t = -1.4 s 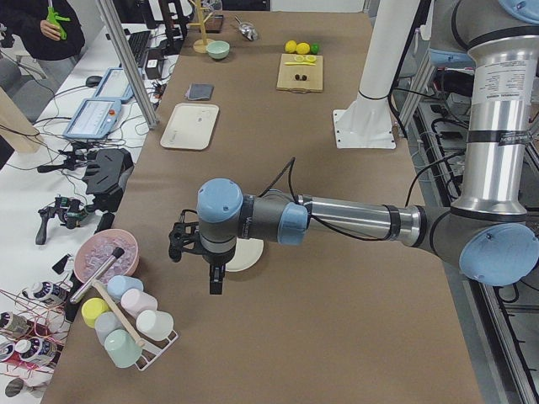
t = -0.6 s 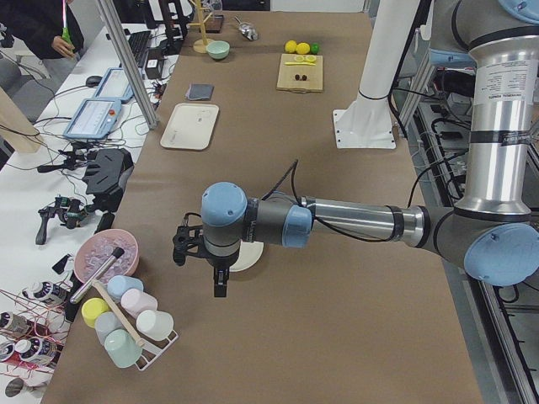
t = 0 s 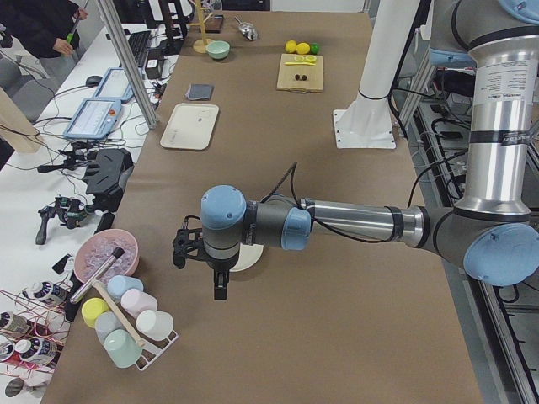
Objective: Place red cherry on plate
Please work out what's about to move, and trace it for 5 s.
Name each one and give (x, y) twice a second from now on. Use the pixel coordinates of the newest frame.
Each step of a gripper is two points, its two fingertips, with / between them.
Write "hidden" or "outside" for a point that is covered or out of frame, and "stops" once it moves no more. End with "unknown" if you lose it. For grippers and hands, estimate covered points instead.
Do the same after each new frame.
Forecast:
round cream plate: (237, 246) (237, 246) (237, 246) (237, 246) (237, 246) (237, 246) (237, 246) (237, 246) (240, 241) (235, 214) (223, 166)
robot's left gripper: (220, 294)/(223, 262) (218, 297)/(221, 265) (219, 294)/(222, 263) (213, 284)/(218, 253) (213, 269)/(217, 243) (225, 280)/(230, 254) (234, 281)/(239, 256) (237, 281)/(240, 264) (238, 272)/(239, 270) (223, 248)/(223, 247) (216, 189)/(216, 188)

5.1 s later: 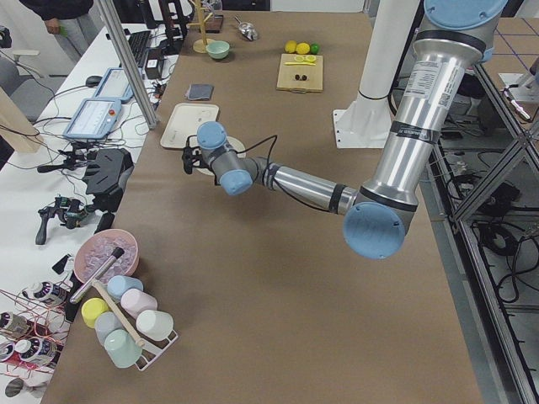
round cream plate: (221, 157) (240, 142) (259, 127) (264, 123) stops
dark red cherry: (297, 77) (297, 77) (297, 77) (297, 77) (297, 77) (297, 77) (297, 77) (297, 77) (297, 78) (287, 82) (278, 86)
dark red cherry: (304, 77) (304, 77) (304, 77) (304, 77) (304, 77) (304, 77) (304, 77) (304, 77) (303, 78) (294, 83) (286, 88)
robot's left gripper: (220, 177)/(220, 176) (249, 139)/(249, 138) (267, 135)/(267, 134) (266, 140)/(264, 131) (248, 147)/(249, 129) (230, 158)/(232, 140) (224, 165)/(227, 148) (224, 168)/(227, 151) (224, 169)/(227, 151) (224, 168)/(227, 151) (215, 177)/(220, 159)
robot's right gripper: (254, 9)/(255, 2) (254, 10)/(255, 3) (256, 14)/(256, 8) (267, 25)/(268, 19) (284, 35)/(284, 28) (292, 59)/(294, 51) (297, 75)/(299, 67) (296, 79)/(298, 72) (295, 80)/(296, 75) (292, 75)/(293, 73) (282, 77)/(283, 75)

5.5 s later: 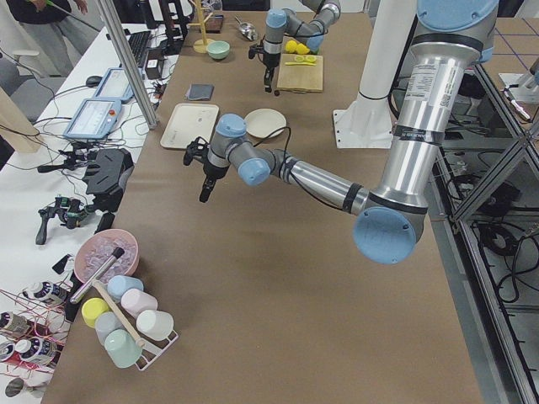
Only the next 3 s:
dark red cherry: (269, 90) (266, 103) (263, 115) (261, 122) stops
dark red cherry: (276, 93) (273, 104) (270, 115) (269, 121) stops
robot's left gripper: (202, 202)/(210, 184) (198, 233)/(207, 212) (201, 251)/(210, 228) (200, 275)/(213, 250) (207, 283)/(219, 256) (211, 276)/(221, 248) (215, 272)/(223, 243)
robot's right gripper: (266, 92)/(267, 90) (258, 108)/(259, 105) (258, 118)/(259, 115) (251, 102)/(254, 93) (246, 41)/(247, 31) (260, 6)/outside outside

